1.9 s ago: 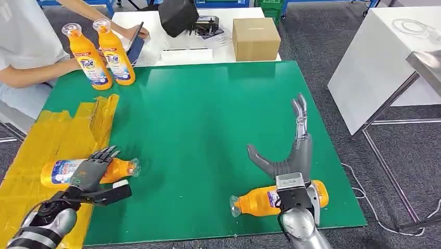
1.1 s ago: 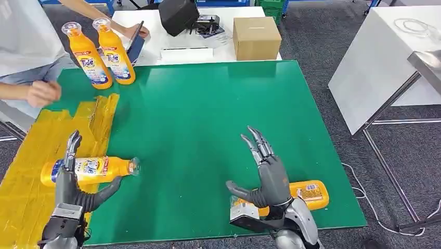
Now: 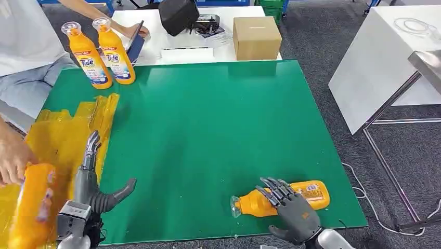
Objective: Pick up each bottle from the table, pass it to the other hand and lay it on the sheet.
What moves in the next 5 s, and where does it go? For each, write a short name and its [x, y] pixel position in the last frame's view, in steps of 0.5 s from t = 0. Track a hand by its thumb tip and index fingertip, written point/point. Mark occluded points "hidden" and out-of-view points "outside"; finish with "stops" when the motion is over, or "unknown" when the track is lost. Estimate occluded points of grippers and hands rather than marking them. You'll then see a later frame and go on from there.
orange detergent bottle: [33, 210] hidden hidden hidden hidden hidden hidden hidden hidden [64, 76] [71, 74]
orange detergent bottle: [281, 199] [280, 197] [279, 194] [274, 188] [269, 181] [259, 172] [235, 160] [210, 147] [188, 149] [173, 154] [164, 151]
left robot hand: [135, 180]/[96, 131] [138, 182]/[101, 134] [141, 185]/[106, 137] [146, 187]/[114, 138] [151, 189]/[122, 139] [158, 190]/[133, 138] [171, 186]/[151, 133] [185, 182]/[169, 128] [189, 178]/[173, 126] [188, 176]/[174, 121] [183, 170]/[168, 121]
right robot hand: [270, 228]/[257, 186] [281, 218]/[274, 177] [293, 208]/[290, 168] [292, 203]/[291, 164] [289, 199]/[288, 162] [280, 194]/[281, 158] [247, 184]/[254, 151] [214, 175]/[227, 144] [194, 180]/[204, 147] [184, 189]/[191, 152] [184, 188]/[193, 148]
human hand on the left: [37, 162]/[23, 181] [34, 147]/[26, 160] [32, 131]/[28, 138] [32, 127]/[27, 136] [32, 125]/[25, 138] [34, 123]/[24, 138] [37, 119]/[29, 131] [39, 114]/[34, 125] [54, 96]/[54, 105] [71, 94]/[78, 103] [77, 91]/[87, 102]
human hand on the right: [143, 28]/[150, 34] [142, 29]/[149, 35] [141, 30]/[148, 36] outside outside outside outside outside outside [143, 20]/[150, 23] [145, 20]/[152, 24]

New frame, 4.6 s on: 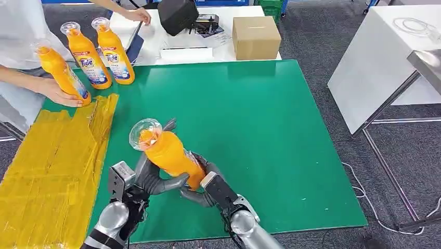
orange detergent bottle: [64, 76] [72, 74] [81, 72] [92, 70] [108, 67] stops
orange detergent bottle: [170, 155] [163, 150] [156, 145] [141, 135] [105, 117] [101, 142] [92, 160] [83, 159] [85, 153] stops
left robot hand: [188, 175]/[174, 120] [182, 169]/[166, 121] [176, 162]/[158, 123] [160, 150]/[144, 118] [115, 130]/[114, 101] [110, 153]/[110, 126] [102, 170]/[102, 143] [95, 175]/[98, 143] [101, 170]/[99, 134] [114, 161]/[92, 123] [132, 178]/[98, 126]
right robot hand: [182, 191]/[189, 153] [184, 188]/[194, 146] [187, 185]/[200, 139] [196, 179]/[214, 132] [229, 167]/[256, 126] [244, 164]/[274, 128] [254, 162]/[284, 129] [253, 162]/[284, 129] [252, 163]/[283, 130] [251, 168]/[281, 135] [256, 181]/[288, 145]
human hand on the left: [74, 94]/[83, 102] [78, 90]/[88, 101] [81, 87]/[94, 100] [88, 85]/[102, 98] [106, 87]/[118, 95] [107, 88]/[121, 96] [108, 88]/[120, 97] [107, 88]/[118, 98] [107, 89]/[117, 98] [107, 89]/[117, 98] [76, 94]/[79, 108]
human hand on the right: [143, 20]/[150, 23] [146, 20]/[153, 24] [148, 20]/[156, 24] stops

